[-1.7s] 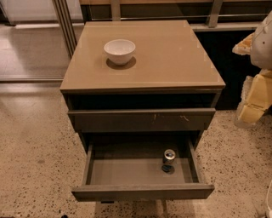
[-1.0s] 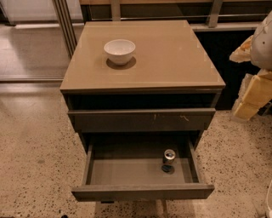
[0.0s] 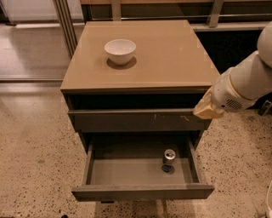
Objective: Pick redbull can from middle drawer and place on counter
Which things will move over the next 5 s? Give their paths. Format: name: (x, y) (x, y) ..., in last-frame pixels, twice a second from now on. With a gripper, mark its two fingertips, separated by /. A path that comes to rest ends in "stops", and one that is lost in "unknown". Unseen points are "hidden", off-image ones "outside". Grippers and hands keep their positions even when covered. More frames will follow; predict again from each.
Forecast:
robot gripper with yellow fingers: (194, 113)/(196, 109) (196, 120)/(197, 116) (197, 127)/(198, 123) (197, 137)/(198, 133) (195, 154)/(196, 150) (192, 158)/(194, 155) (191, 160)/(193, 157) (186, 162)/(187, 156) (179, 167)/(183, 150) (177, 171)/(184, 146) (176, 174)/(185, 141)

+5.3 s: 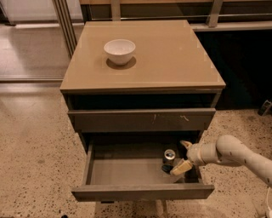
blue and silver Red Bull can: (169, 161) (169, 161) (169, 161) (168, 161) (168, 158) (170, 148) (172, 143) (173, 136) (177, 122) (181, 102) (181, 92)
robot gripper with yellow fingers: (171, 173)/(181, 142) (166, 172)/(172, 144) (164, 169)/(168, 147) (163, 165)/(165, 150) (162, 161)/(164, 150) (164, 149)/(166, 137) (164, 144)/(167, 132) (166, 137)/(169, 124) (169, 123)/(172, 108) (172, 103)/(176, 85) (171, 95)/(175, 75)

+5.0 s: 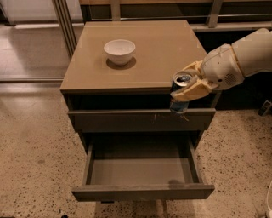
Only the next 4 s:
blue and silver Red Bull can: (181, 92) (179, 80) (176, 72) (173, 66) (170, 60) (171, 60) stops
robot gripper with yellow fingers: (171, 95)/(175, 75) (170, 81)/(174, 64) (168, 72)/(172, 56) (166, 64)/(170, 50) (163, 57)/(168, 44) stops

